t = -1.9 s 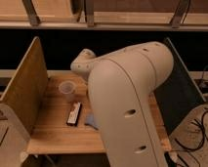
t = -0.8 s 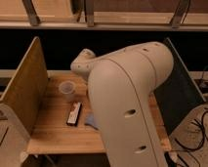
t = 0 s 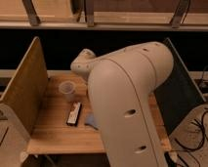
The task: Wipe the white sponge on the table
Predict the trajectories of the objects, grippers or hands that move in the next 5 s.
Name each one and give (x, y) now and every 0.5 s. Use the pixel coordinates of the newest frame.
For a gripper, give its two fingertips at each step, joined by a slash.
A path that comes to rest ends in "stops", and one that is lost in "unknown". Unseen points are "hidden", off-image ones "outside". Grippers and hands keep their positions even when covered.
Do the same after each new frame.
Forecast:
robot's right gripper: (96, 96)/(90, 79) (94, 101)/(88, 84) (98, 112)/(94, 93) (96, 112)/(94, 92) (95, 113)/(102, 94) (93, 118)/(101, 99) (98, 128)/(106, 108) (97, 128)/(105, 108) (91, 133)/(98, 113) (88, 136)/(94, 116) (88, 136)/(94, 116)

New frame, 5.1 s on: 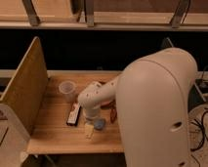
blue-grey sponge: (95, 122) (95, 124) (95, 126) (95, 128) (97, 126) (99, 125) hidden hidden (98, 130) hidden hidden
robot's right gripper: (89, 136)/(94, 116) (90, 137)/(95, 118) (93, 132)/(95, 122) (96, 126)/(96, 125) (101, 127)/(101, 126) (101, 118)/(101, 117) (98, 112)/(98, 111) (89, 114)/(89, 113) (95, 125)/(95, 124) (103, 121)/(103, 120) (95, 114)/(95, 113)

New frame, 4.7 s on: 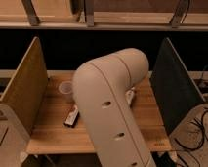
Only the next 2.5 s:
robot's right gripper: (101, 118)/(101, 116) (90, 114)/(90, 113) (89, 120)/(89, 119) (95, 123)/(95, 122) (99, 114)/(99, 113) (93, 115)/(94, 105)

